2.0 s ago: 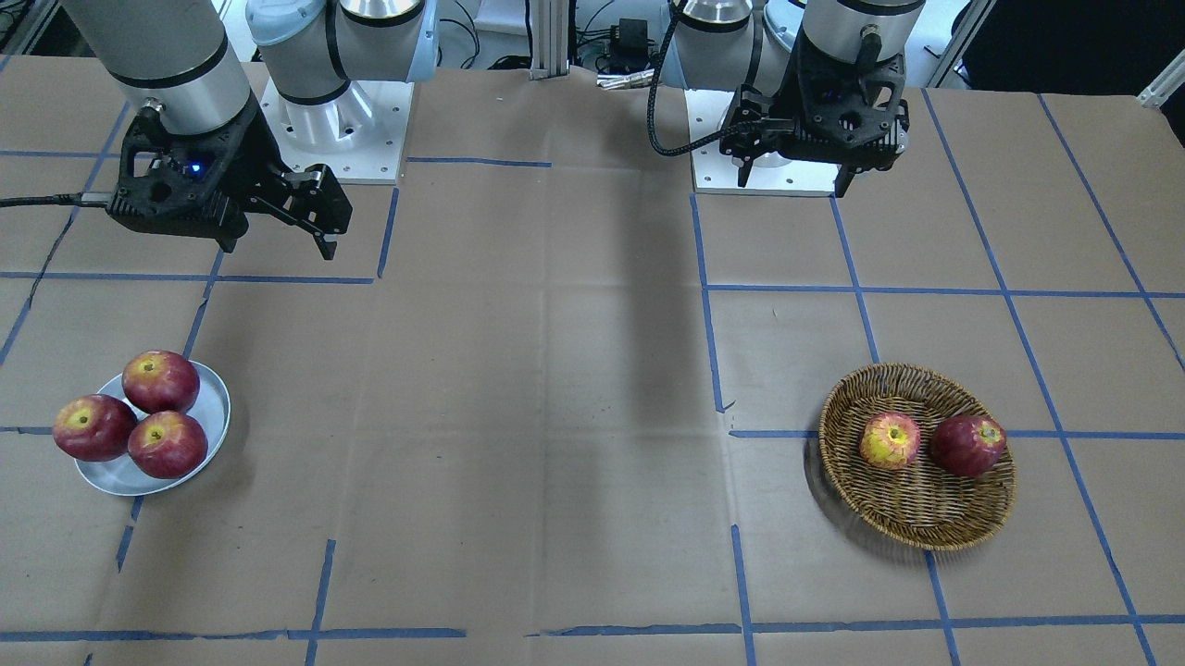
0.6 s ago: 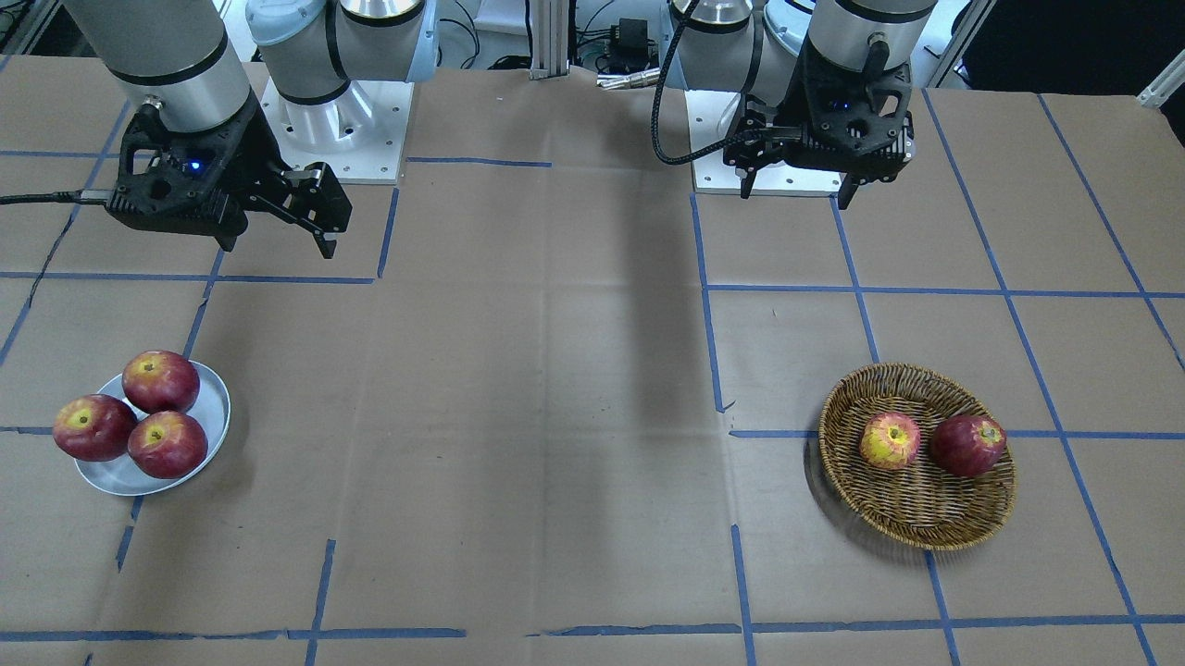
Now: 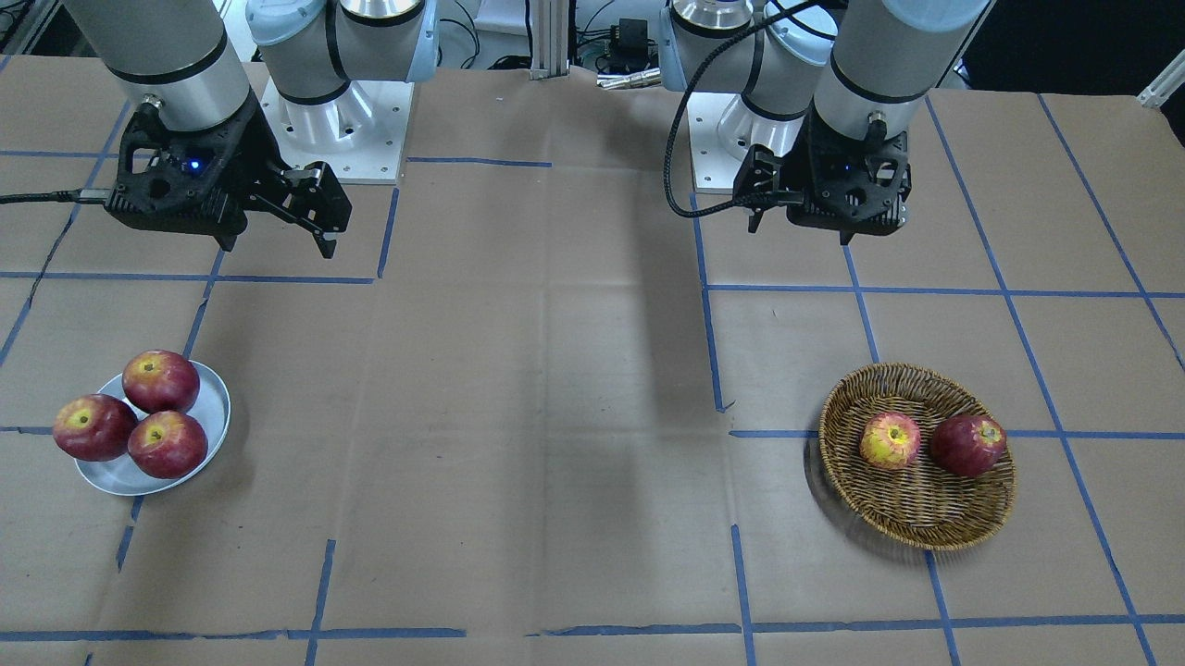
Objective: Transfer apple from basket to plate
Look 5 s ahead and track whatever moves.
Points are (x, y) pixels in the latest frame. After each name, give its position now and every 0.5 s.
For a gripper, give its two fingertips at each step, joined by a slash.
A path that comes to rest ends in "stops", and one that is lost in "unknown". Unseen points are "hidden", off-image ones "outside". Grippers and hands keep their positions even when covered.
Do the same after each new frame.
yellow-red apple: (891, 440) (891, 440) (891, 440) hidden hidden hidden hidden (724, 431) (679, 432) (619, 434) (559, 436)
robot's left gripper: (837, 244)/(754, 232) (892, 350)/(817, 329) (927, 425)/(855, 399) (926, 459)/(858, 429) (913, 465)/(848, 435) (902, 466)/(848, 441) (898, 467)/(856, 451) (787, 457)/(743, 447) (620, 446)/(575, 443) (563, 447)/(522, 445) (561, 450)/(521, 449)

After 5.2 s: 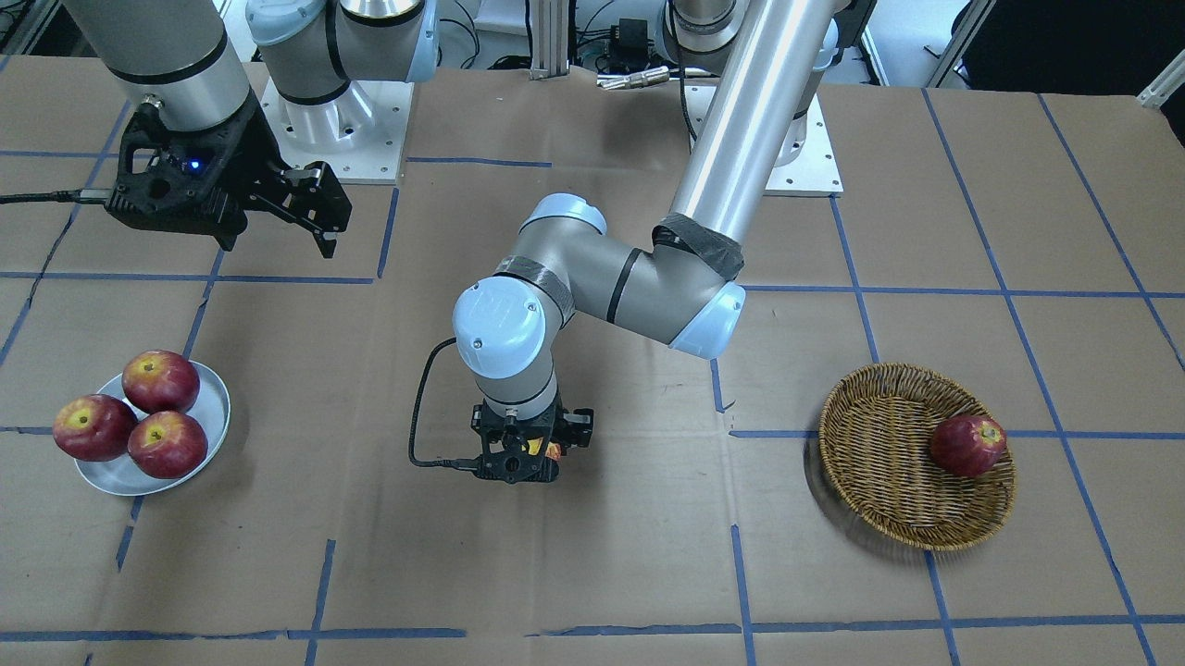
robot's left gripper: (561, 451)/(521, 449) (568, 450)/(512, 447) (577, 441)/(505, 437) (670, 320)/(582, 313) (733, 207)/(640, 191) (795, 199)/(705, 182) (801, 191)/(714, 176) (811, 204)/(722, 190) (830, 215)/(742, 203) stops
robot's right gripper: (328, 250)/(237, 244) (328, 250)/(237, 244) (328, 250)/(237, 244) (328, 251)/(237, 244) (341, 262)/(250, 254) (453, 310)/(367, 302) (561, 372)/(481, 363) (578, 422)/(506, 415) (576, 442)/(509, 435) (563, 440)/(512, 434) (526, 439)/(481, 433)

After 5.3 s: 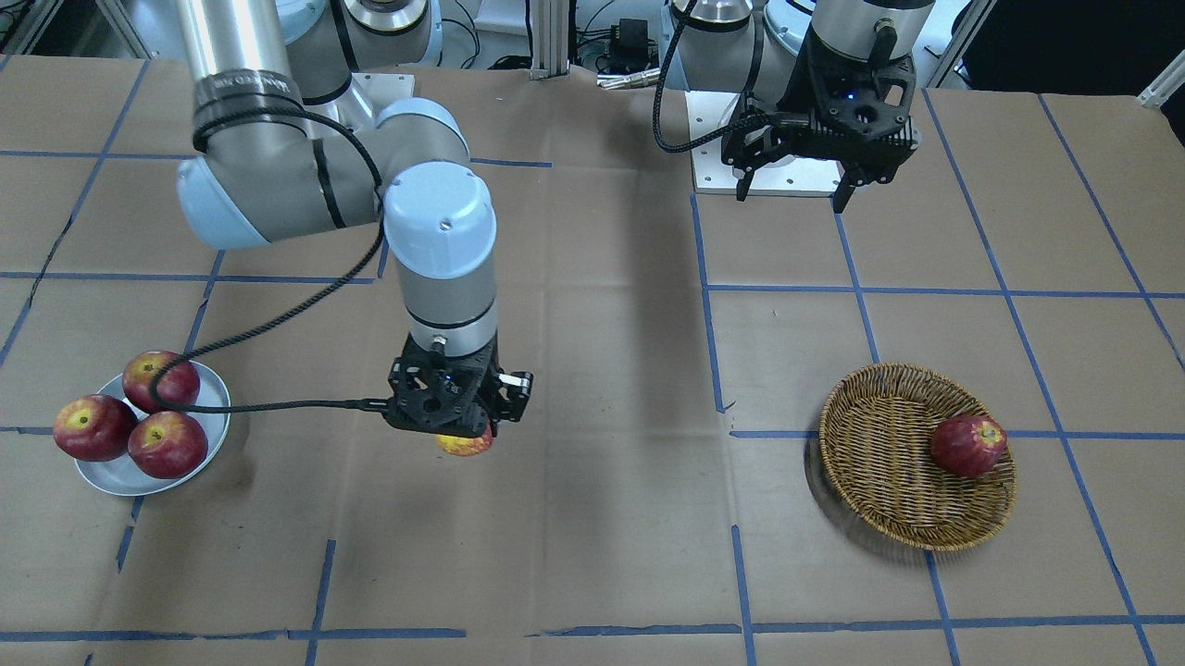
yellow-red apple: (465, 427) (197, 371) (144, 378) (118, 393) stops
robot's right gripper: (437, 412)/(388, 407) (229, 364)/(176, 364) (143, 368)/(90, 374) (143, 392)/(91, 399) (145, 401)/(94, 408) (147, 396)/(69, 405) (124, 379)/(32, 388) (216, 288)/(121, 295) (311, 239)/(219, 239) (320, 236)/(227, 236) (320, 234)/(227, 234)

